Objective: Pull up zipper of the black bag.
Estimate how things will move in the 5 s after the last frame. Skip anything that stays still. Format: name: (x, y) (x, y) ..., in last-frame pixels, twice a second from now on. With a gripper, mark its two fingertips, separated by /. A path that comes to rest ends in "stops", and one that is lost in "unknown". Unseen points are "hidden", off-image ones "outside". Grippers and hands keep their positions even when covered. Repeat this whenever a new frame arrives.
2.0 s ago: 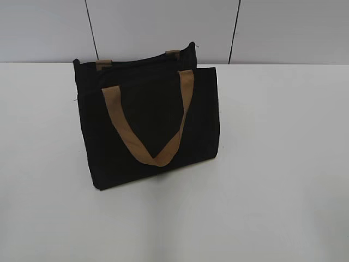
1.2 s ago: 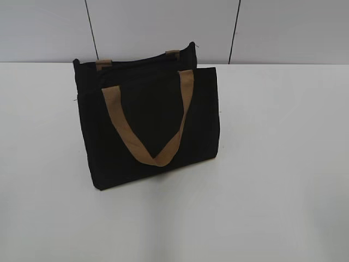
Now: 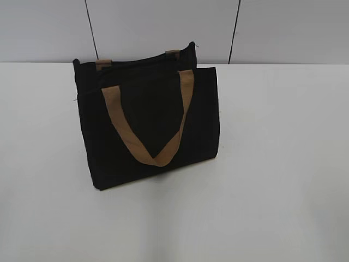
robot's left gripper: outside outside (5, 111)/(28, 125) (45, 119)/(63, 136) (77, 135)/(87, 154) (90, 128)/(99, 144) (95, 131)/(98, 135) (75, 103)/(75, 104) (59, 81)/(60, 82) (51, 65)/(51, 66) (34, 47)/(35, 48)
robot's right gripper: outside outside outside outside outside outside outside outside outside (249, 6)/outside (105, 25)/(125, 20)

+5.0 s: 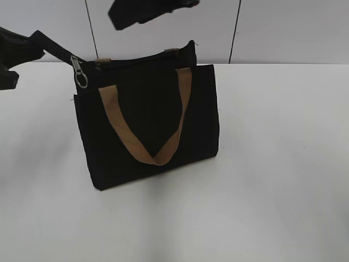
robot's left gripper: (36, 48)/(37, 49) (31, 47)/(32, 48) (31, 47)/(32, 48) (34, 48)/(35, 49) (34, 48)/(35, 49) (34, 48)/(35, 49) (34, 48)/(35, 49) (35, 54)/(36, 55) (38, 59)/(39, 59) (41, 73)/(42, 74) (43, 96)/(44, 97)
robot's right gripper: (112, 22)/(132, 17) (65, 70)/(86, 62) (71, 85)/(88, 76) (69, 83)/(83, 76) (64, 84)/(79, 78) (67, 85)/(81, 79) (72, 80)/(76, 78) (85, 72)/(87, 71) (115, 72)/(115, 72) (119, 78)/(119, 78) (118, 80)/(118, 80)

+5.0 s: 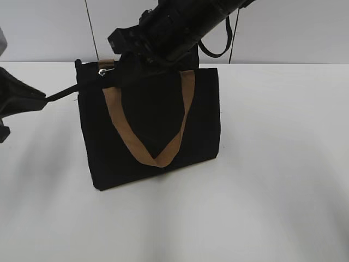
robot's left gripper: (42, 100)/(43, 100) (30, 110)/(31, 111) (28, 106)/(28, 107) (27, 105)/(28, 106) (27, 104)/(28, 105) (26, 92)/(35, 107) (34, 73)/(55, 92) outside outside outside outside
robot's right gripper: (118, 80)/(118, 80) (126, 77)/(127, 77) (150, 62)/(150, 62) (191, 47)/(191, 47) (213, 57)/(213, 57) (201, 51)/(216, 51) (235, 39)/(251, 32) (315, 25)/(335, 9) outside outside outside

